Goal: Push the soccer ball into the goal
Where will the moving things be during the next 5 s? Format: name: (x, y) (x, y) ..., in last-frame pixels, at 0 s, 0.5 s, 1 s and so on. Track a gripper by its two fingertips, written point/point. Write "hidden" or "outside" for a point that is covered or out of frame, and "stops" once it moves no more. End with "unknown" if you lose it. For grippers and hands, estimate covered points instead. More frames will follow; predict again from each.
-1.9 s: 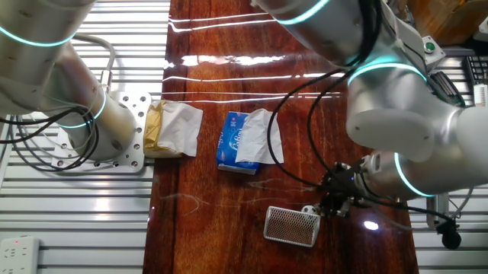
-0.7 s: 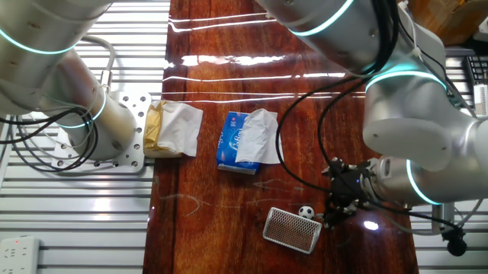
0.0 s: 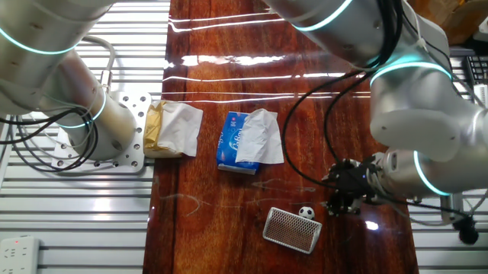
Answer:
gripper: (327, 182)/(325, 210) (322, 193)/(323, 197) (321, 193)/(321, 193) (319, 193)/(319, 193) (319, 193)/(319, 193) (319, 192)/(319, 192) (319, 191)/(319, 191) (320, 192)/(320, 192) (317, 193)/(318, 197) (313, 186)/(321, 210) (312, 186)/(320, 212)

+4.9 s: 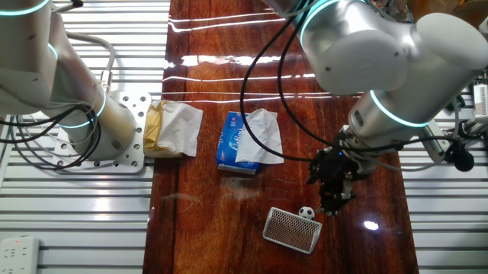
gripper: (312, 186)/(320, 212) (311, 186)/(320, 212) (311, 186)/(320, 212) (311, 186)/(320, 212) (307, 198)/(313, 214) (311, 206)/(311, 207) (310, 204)/(312, 210) (309, 207)/(312, 214) (305, 207)/(312, 221) (306, 217)/(310, 224) (309, 218)/(312, 225)

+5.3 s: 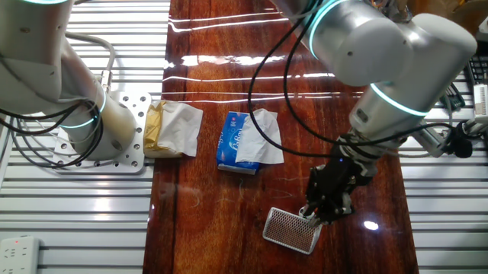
gripper: (310, 218)/(314, 225) (324, 221)/(327, 227) (326, 229)/(326, 229) (324, 225)/(324, 225) (323, 220)/(323, 220) stops

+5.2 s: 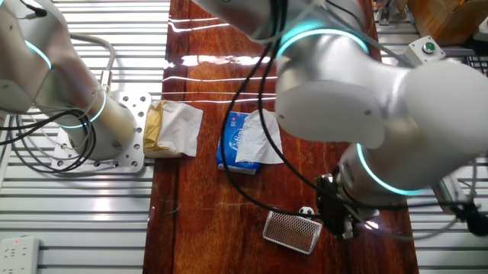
white mesh toy goal: (292, 230) (292, 230) (292, 230) (292, 230) (292, 229) (291, 227) (291, 225) (291, 224) (292, 224) stops
gripper: (322, 219)/(322, 219) (318, 222)/(318, 222) (312, 230)/(312, 230) (313, 247)/(313, 247) (315, 249)/(315, 249) (320, 240)/(320, 240) (320, 234)/(320, 234) (319, 237)/(319, 237) (313, 243)/(313, 243) (316, 234)/(316, 234) (319, 223)/(319, 223)

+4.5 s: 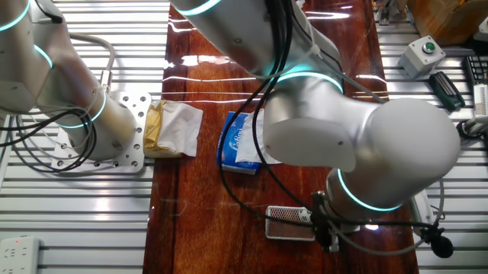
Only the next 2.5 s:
gripper: (316, 234)/(316, 234) (319, 223)/(319, 223) (319, 223)/(319, 223) (316, 224)/(316, 224) stops

